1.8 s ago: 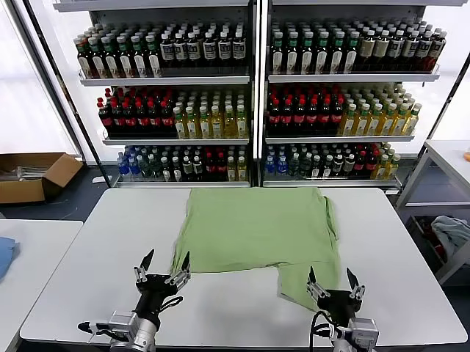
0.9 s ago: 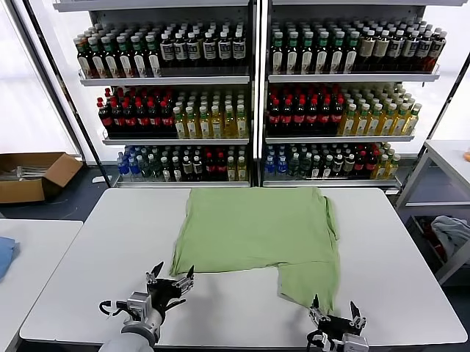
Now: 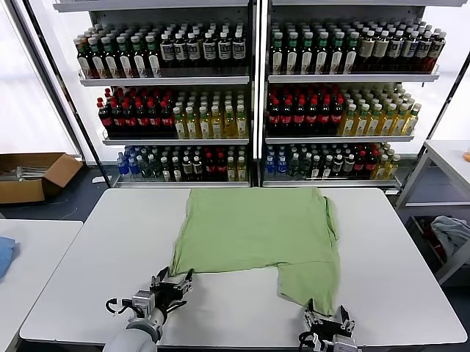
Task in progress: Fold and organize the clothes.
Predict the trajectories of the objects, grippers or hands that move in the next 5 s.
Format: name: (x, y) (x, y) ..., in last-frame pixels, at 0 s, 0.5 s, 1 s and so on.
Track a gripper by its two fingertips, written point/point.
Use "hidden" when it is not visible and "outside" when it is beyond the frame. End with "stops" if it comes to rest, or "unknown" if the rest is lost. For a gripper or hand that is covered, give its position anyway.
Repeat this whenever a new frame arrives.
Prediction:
green polo shirt: (261, 235) (262, 235) (262, 235) (260, 229) (259, 222) (257, 217) stops
robot's left gripper: (168, 269)/(191, 271) (178, 273)/(184, 274) (179, 270)/(180, 270) (177, 247)/(178, 247) (177, 232)/(179, 232) (183, 220)/(184, 220) (186, 215)/(188, 215) (174, 218)/(190, 218) (166, 222)/(191, 223) (165, 225)/(190, 226) (165, 229)/(190, 230)
robot's right gripper: (338, 311)/(313, 306) (328, 309)/(323, 308) (328, 296)/(326, 296) (333, 262)/(331, 262) (330, 225)/(328, 225) (321, 203)/(319, 202) (314, 200)/(310, 200) (313, 209)/(295, 206) (331, 216)/(304, 212) (345, 230)/(317, 225) (348, 236)/(321, 231)

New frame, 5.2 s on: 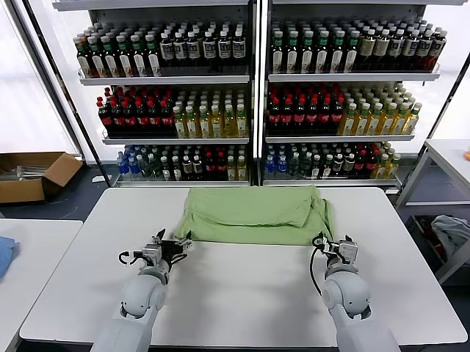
green polo shirt: (256, 216) (257, 217) (257, 218) (258, 225) (258, 242) (257, 257) (257, 263) stops
robot's left gripper: (166, 230)/(190, 231) (176, 233)/(187, 234) (181, 236)/(182, 237) (178, 240)/(179, 241) (168, 266)/(170, 266) (164, 297)/(166, 297) (159, 302)/(170, 303) (149, 278)/(181, 278) (155, 239)/(187, 242) (170, 215)/(196, 220) (173, 208)/(197, 213)
robot's right gripper: (344, 238)/(321, 234) (334, 243)/(325, 242) (331, 248)/(328, 247) (331, 250)/(328, 250) (339, 279)/(336, 278) (342, 293)/(339, 293) (355, 296)/(337, 294) (380, 262)/(344, 256) (371, 211)/(339, 211) (339, 194)/(313, 198) (324, 187)/(301, 190)

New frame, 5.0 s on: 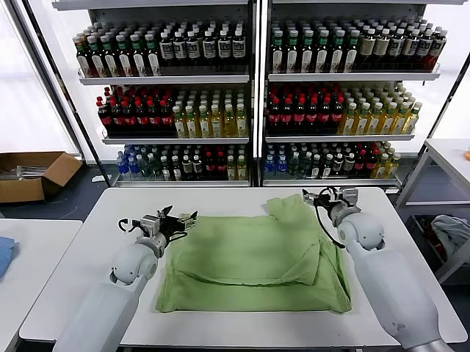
green polo shirt: (257, 263) (257, 263) (257, 263) (256, 263) (254, 261) (254, 260) (253, 258) (253, 257) (250, 262) (250, 267) (250, 270)
robot's left gripper: (173, 208)/(197, 213) (170, 210)/(192, 215) (168, 212)/(190, 216) (170, 216)/(191, 219) (178, 220)/(187, 222) (182, 223)/(183, 223) (184, 209)/(185, 210) (182, 204)/(183, 204) (181, 217)/(182, 218) (181, 235)/(183, 235) (178, 245)/(179, 245)
robot's right gripper: (324, 187)/(301, 190) (316, 189)/(293, 191) (312, 192)/(289, 194) (309, 198)/(287, 201) (307, 202)/(290, 204) (302, 204)/(298, 205) (304, 193)/(303, 193) (305, 190)/(303, 190) (309, 208)/(307, 208) (318, 234)/(316, 234) (326, 244)/(324, 244)

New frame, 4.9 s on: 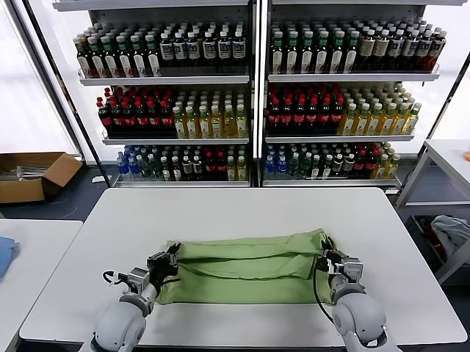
green polo shirt: (250, 270) (250, 271) (250, 272) (250, 271) (250, 271) (250, 271) (250, 271) (250, 271) (224, 271) (194, 269) (164, 268)
robot's left gripper: (178, 244)/(180, 244) (178, 251)/(179, 252) (177, 254)/(179, 255) (173, 249)/(185, 253) (156, 248)/(184, 254) (153, 257)/(182, 259) (159, 266)/(183, 266) (168, 268)/(176, 268) (146, 263)/(148, 263) (57, 244)/(60, 244) (95, 244)/(97, 244)
robot's right gripper: (325, 242)/(323, 242) (327, 253)/(325, 253) (327, 259)/(325, 259) (335, 260)/(321, 260) (352, 246)/(320, 245) (358, 238)/(325, 236) (358, 238)/(324, 236) (360, 237)/(326, 236) (360, 235)/(326, 233) (353, 234)/(320, 232) (360, 239)/(327, 237)

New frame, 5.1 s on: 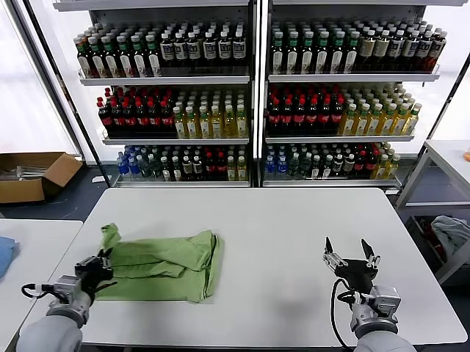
green polo shirt: (158, 268) (165, 267) (169, 267) (171, 267) stops
robot's left gripper: (107, 246)/(109, 246) (152, 248)/(154, 248) (180, 250)/(182, 251) (194, 248)/(196, 248) (203, 251)/(215, 254) (210, 255)/(236, 255) (154, 240)/(183, 239) (129, 246)/(158, 243) (129, 256)/(156, 251) (129, 261)/(155, 257) (138, 264)/(156, 260)
robot's right gripper: (362, 242)/(328, 239) (363, 247)/(329, 244) (360, 251)/(326, 248) (358, 255)/(323, 253) (355, 255)/(320, 253) (348, 254)/(314, 253) (340, 252)/(307, 250) (340, 248)/(308, 246) stops

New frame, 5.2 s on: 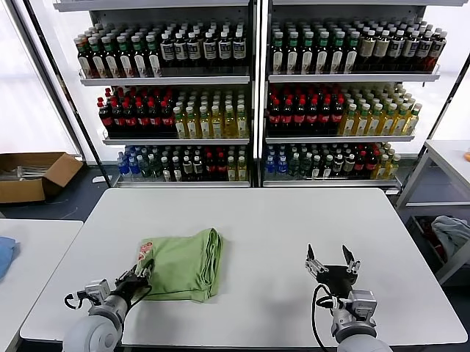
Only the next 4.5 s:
green polo shirt: (176, 267) (168, 265) (94, 249) (118, 247) (142, 244) (167, 250) (191, 262) stops
robot's left gripper: (143, 264)/(154, 262) (140, 260)/(142, 259) (66, 238)/(68, 238) (44, 217)/(47, 218) (123, 221)/(125, 221) (183, 235)/(185, 236) (208, 236)/(220, 238) (185, 231)/(213, 233) (148, 230)/(178, 230) (139, 231)/(170, 230)
robot's right gripper: (342, 247)/(310, 245) (345, 245)/(313, 244) (343, 246)/(311, 244) (346, 251)/(314, 248) (348, 255)/(316, 252) (348, 257)/(315, 254) (343, 258)/(310, 255) (302, 254)/(274, 250) (258, 259)/(231, 255) (240, 261)/(222, 260)

